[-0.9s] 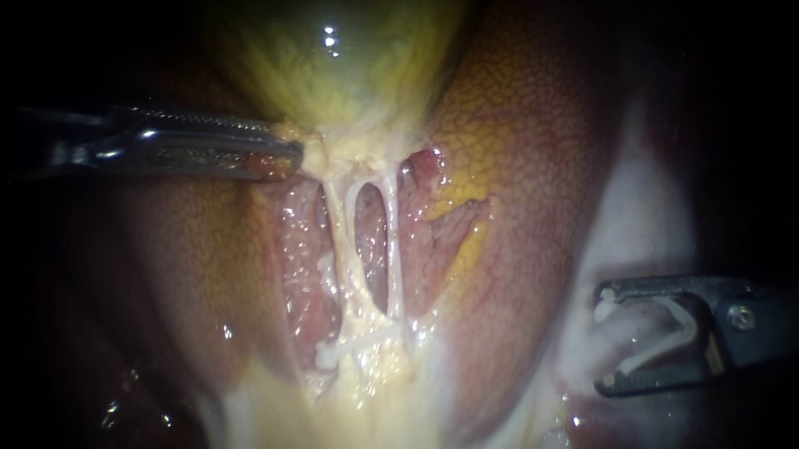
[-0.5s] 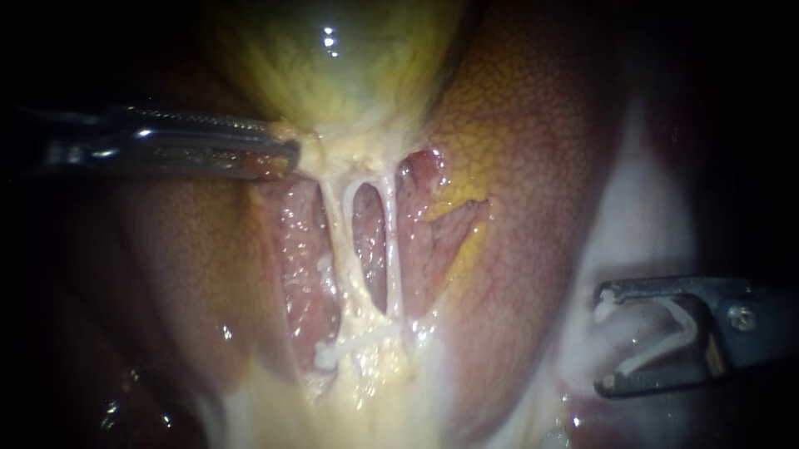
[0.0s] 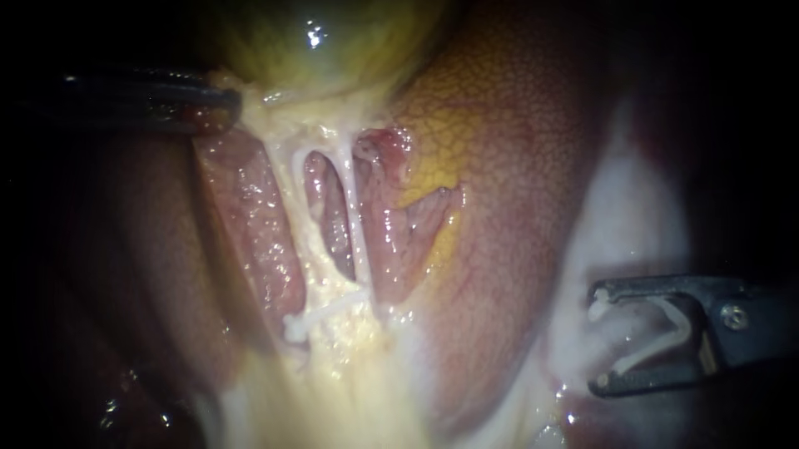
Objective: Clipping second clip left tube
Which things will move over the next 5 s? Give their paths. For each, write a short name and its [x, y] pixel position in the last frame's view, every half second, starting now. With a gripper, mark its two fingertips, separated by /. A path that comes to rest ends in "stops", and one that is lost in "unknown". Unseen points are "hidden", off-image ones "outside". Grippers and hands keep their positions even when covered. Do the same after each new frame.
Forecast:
white surgical clip: [640, 331] [573, 329] [492, 313] [444, 294] [422, 280] [400, 265] [380, 259] [353, 272] [318, 312] [311, 306] [306, 301]
left gripper: [240, 95]/[235, 121] [241, 97]/[236, 123] [241, 100]/[236, 125] [242, 102]/[237, 127] [244, 104]/[239, 128] [245, 105]/[240, 129] [247, 108]/[242, 131] stops
right gripper: [592, 289]/[592, 387] [520, 288]/[526, 390] [440, 275]/[451, 377] [394, 258]/[406, 356] [375, 245]/[385, 337] [356, 232]/[364, 318] [336, 229]/[346, 311] [312, 244]/[320, 326] [271, 286]/[297, 373] [260, 297]/[274, 350] [251, 306]/[256, 332]

